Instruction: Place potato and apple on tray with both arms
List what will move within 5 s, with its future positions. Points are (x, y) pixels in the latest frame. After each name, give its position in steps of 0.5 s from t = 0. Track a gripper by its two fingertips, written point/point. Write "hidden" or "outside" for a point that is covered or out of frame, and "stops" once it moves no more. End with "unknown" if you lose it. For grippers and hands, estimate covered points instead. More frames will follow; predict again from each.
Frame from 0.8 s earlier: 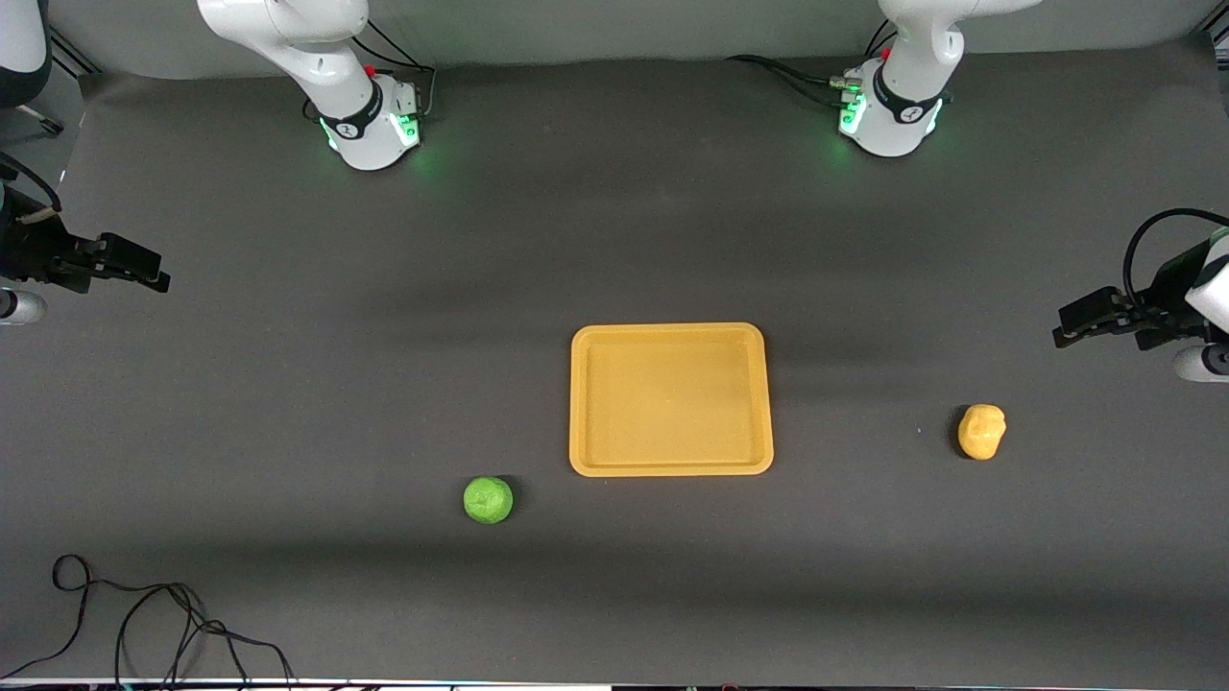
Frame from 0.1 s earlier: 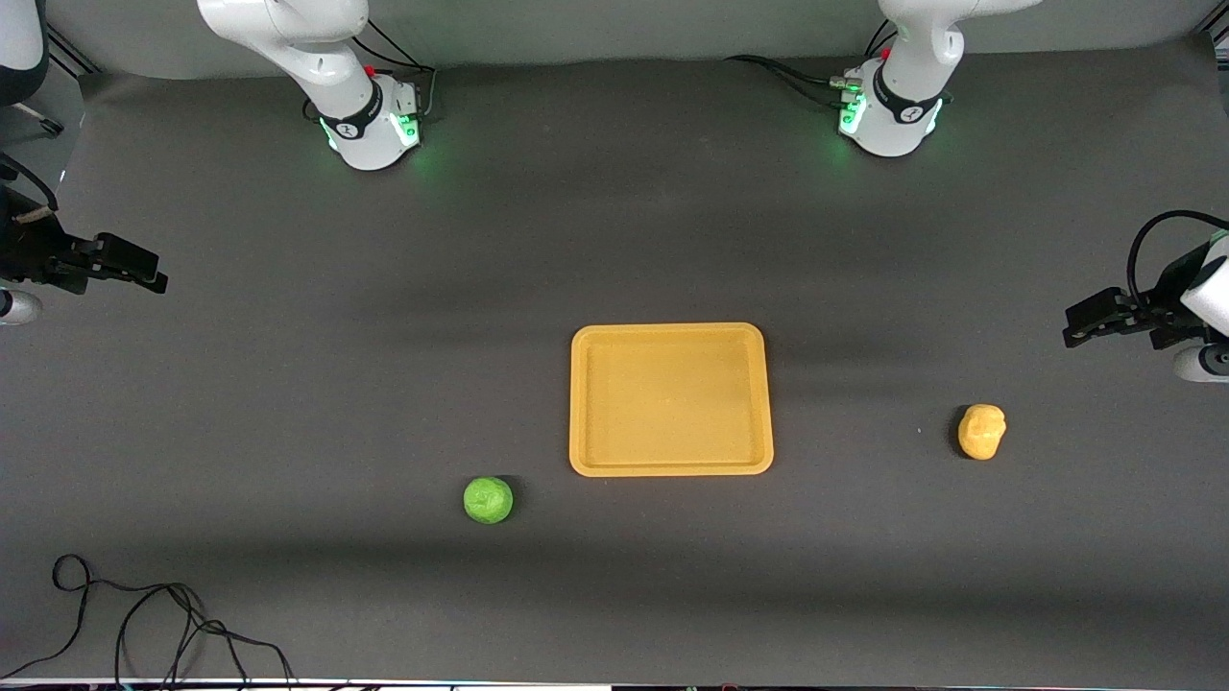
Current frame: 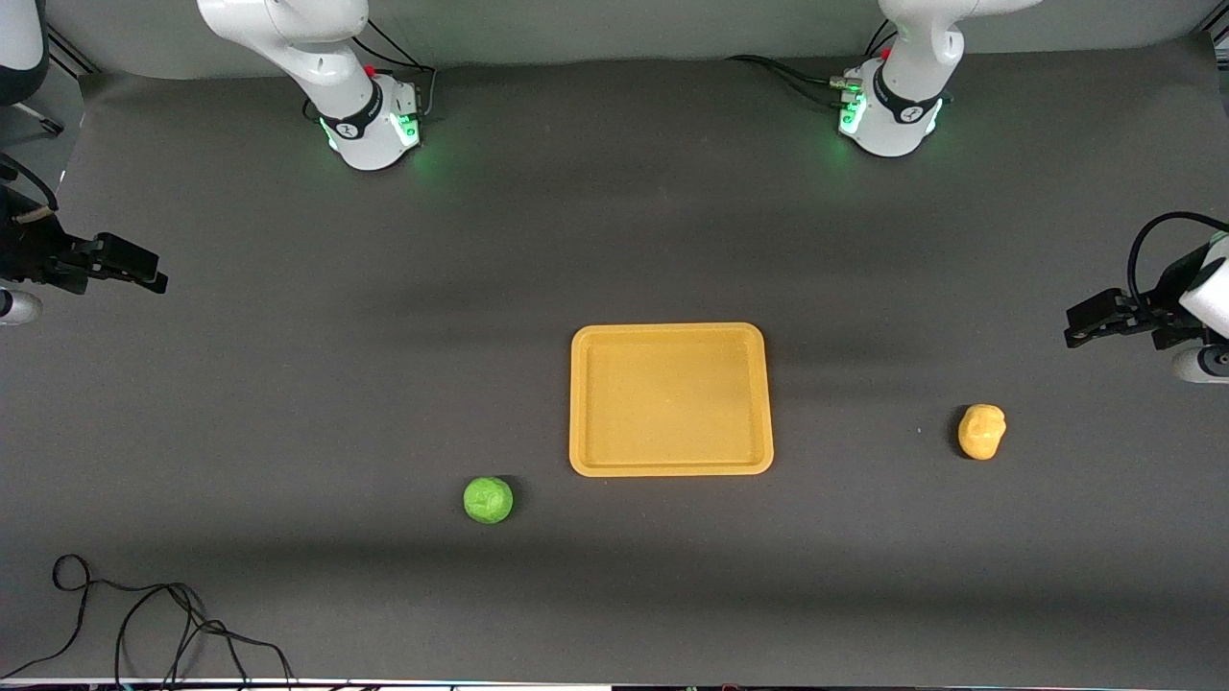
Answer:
yellow potato: (981, 432) (981, 432) (981, 432) (981, 432) (979, 437) (983, 442) (930, 435) (815, 416) (769, 411) (732, 407) (737, 406)
robot's left gripper: (1071, 340)/(1152, 342) (1051, 373)/(1127, 374) (995, 414)/(1057, 418) (983, 424)/(1037, 426) (958, 427)/(1007, 431) (960, 430)/(995, 433) (952, 424)/(989, 427) (794, 408)/(831, 409) (725, 409)/(758, 409) stops
robot's right gripper: (88, 287)/(162, 286) (89, 287)/(163, 286) (90, 288)/(164, 287) (92, 290)/(165, 289) (92, 290)/(165, 290) (92, 290)/(165, 290) (93, 291)/(166, 291) (91, 294)/(164, 294) (140, 334)/(212, 329) (337, 389)/(407, 388) (394, 443)/(462, 442)

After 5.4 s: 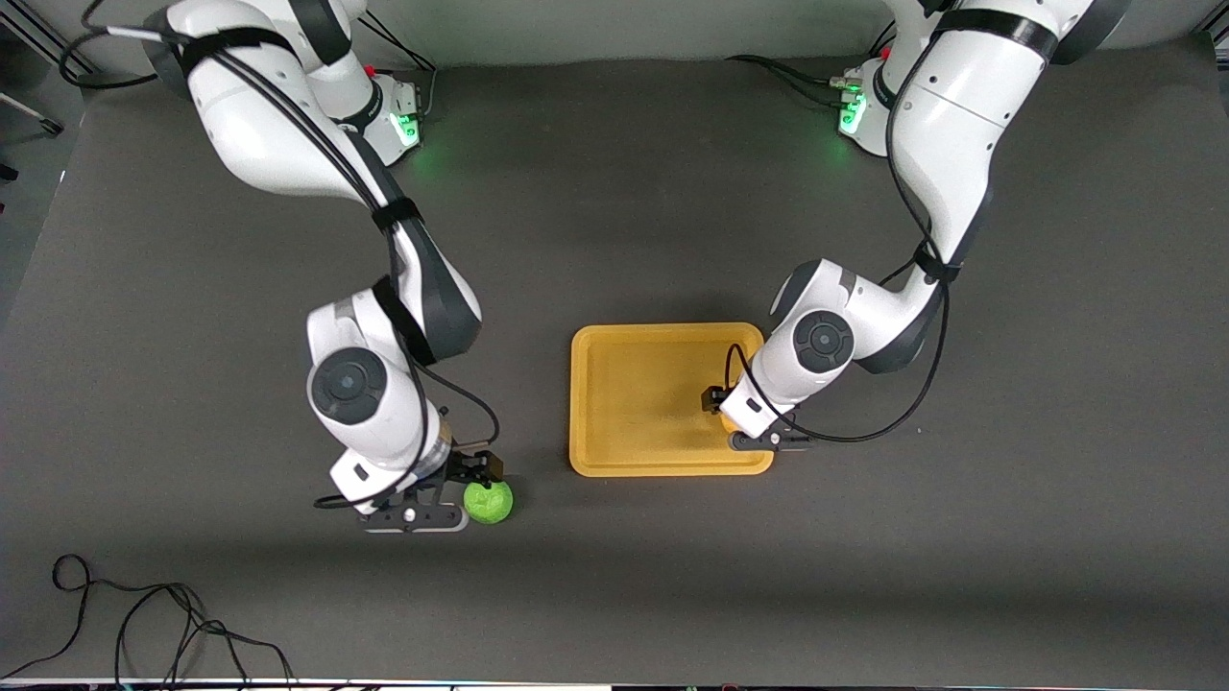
green apple: (488, 499) (488, 499) (488, 500) (511, 486) (571, 439) (631, 392) (653, 388) (658, 401) stops
robot's left gripper: (715, 409)/(758, 408) (828, 410)/(892, 406) (978, 364)/(1052, 368) (1003, 341)/(1080, 346) (1030, 338)/(1105, 341) (1074, 327)/(1154, 329) (1065, 313)/(1147, 317) (1064, 314)/(1147, 318) (1058, 315)/(1140, 320) (1055, 316)/(1136, 321) (1046, 315)/(1125, 323)
robot's right gripper: (424, 484)/(485, 483) (455, 502)/(509, 500) (467, 503)/(513, 501) (461, 501)/(504, 500) (497, 449)/(545, 448) (608, 378)/(653, 385) (639, 397)/(680, 403) (635, 403)/(677, 409) (623, 393)/(676, 404) (522, 355)/(589, 364) (317, 342)/(396, 336)

